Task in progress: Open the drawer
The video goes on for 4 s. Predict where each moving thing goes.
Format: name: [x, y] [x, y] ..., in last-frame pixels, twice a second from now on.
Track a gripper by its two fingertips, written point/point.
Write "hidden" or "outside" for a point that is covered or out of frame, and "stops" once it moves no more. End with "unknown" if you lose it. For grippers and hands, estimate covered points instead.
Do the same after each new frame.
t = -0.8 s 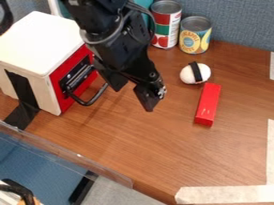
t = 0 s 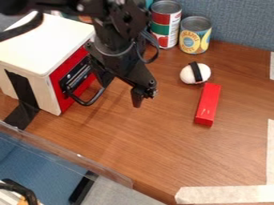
wooden drawer with red front: [52, 66] [52, 66] [52, 66] [52, 66] [54, 67] [59, 69] [74, 74] [88, 79] [98, 83]
black robot gripper: [105, 87]/[137, 107] [101, 84]/[131, 102] [97, 81]/[126, 97] [94, 83]/[122, 98] [97, 90]/[119, 102] [106, 98]/[115, 101] [123, 106]/[130, 107] [140, 112]/[147, 114] [152, 115]/[160, 117]

